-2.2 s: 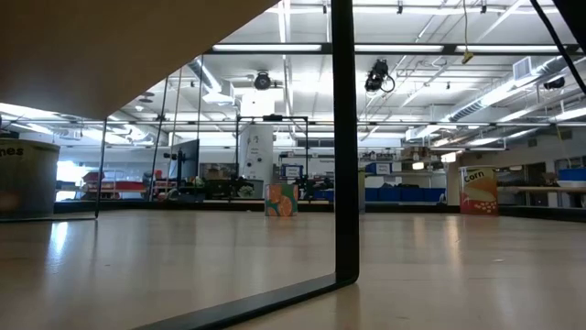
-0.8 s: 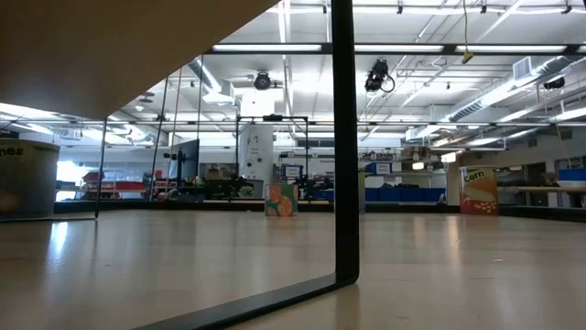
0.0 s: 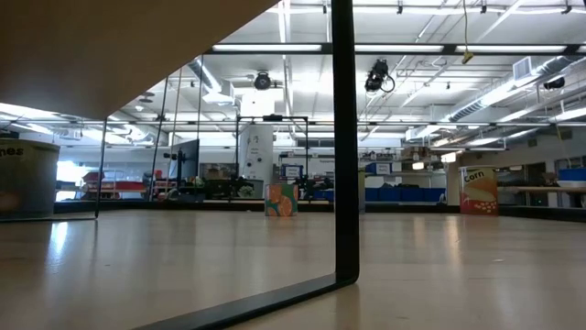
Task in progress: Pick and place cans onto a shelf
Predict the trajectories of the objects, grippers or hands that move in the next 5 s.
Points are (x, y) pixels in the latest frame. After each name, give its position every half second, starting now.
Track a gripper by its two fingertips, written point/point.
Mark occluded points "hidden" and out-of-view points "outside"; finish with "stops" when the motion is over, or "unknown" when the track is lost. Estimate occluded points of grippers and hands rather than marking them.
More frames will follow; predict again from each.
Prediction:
robot's right gripper: outside outside outside outside outside outside outside outside outside (336, 24)/(373, 35) (422, 108)/(462, 103)

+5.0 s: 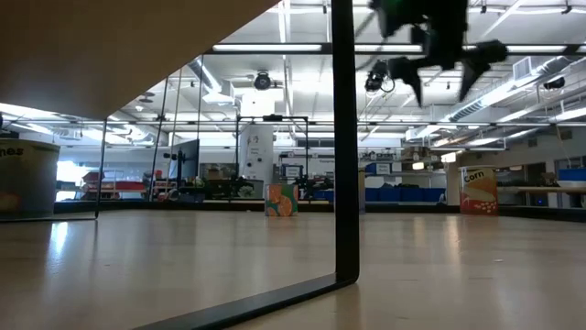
corn can: (478, 191) (478, 191) (478, 191) (475, 191) (433, 158) (364, 103) (295, 49) (238, 10) (254, 6) hidden hidden
robot's left gripper: outside (219, 19)/outside (216, 29)/(224, 9) (214, 33)/(221, 16) (211, 36)/(219, 18) (207, 19)/outside outside outside outside outside outside
robot's right gripper: (422, 108)/(462, 103) (462, 142)/(505, 141) (455, 152)/(495, 154) (452, 177)/(496, 175) (448, 183)/(485, 181) (381, 137)/(407, 137) (288, 25)/(303, 44) outside outside outside outside

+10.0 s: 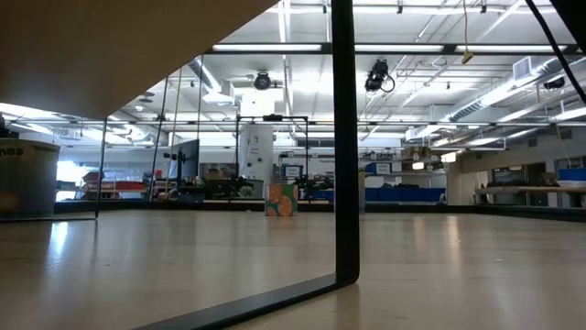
robot's left gripper: outside outside outside (124, 11)/outside outside outside outside outside outside (114, 23)/outside (107, 34)/(121, 13)
robot's right gripper: outside outside (281, 2)/(303, 38) outside/(299, 33) outside/(299, 32) outside/(298, 28) outside/(298, 28) outside/(287, 35) (265, 36)/(285, 57) (260, 76)/(280, 90) (265, 114)/(281, 126)

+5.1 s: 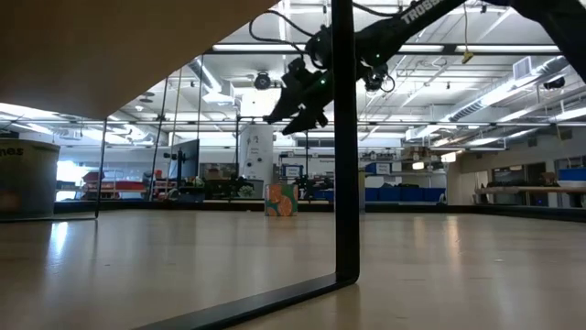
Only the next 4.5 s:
green can with orange pictures: (281, 200) (281, 200) (282, 200) (282, 197) (273, 183) hidden hidden hidden hidden hidden
robot's left gripper: (108, 35)/(122, 14) (115, 56)/(131, 33) (116, 55)/(131, 36) (118, 57)/(130, 40) (129, 43)/(136, 20) outside outside outside (182, 28)/outside (200, 15)/outside
robot's right gripper: (266, 120)/(281, 132) (277, 141)/(289, 149) (261, 183)/(272, 185) (272, 198)/(284, 199) (249, 160)/(260, 166) outside/(185, 19) outside outside (178, 1)/(196, 11) (195, 5)/(211, 19)

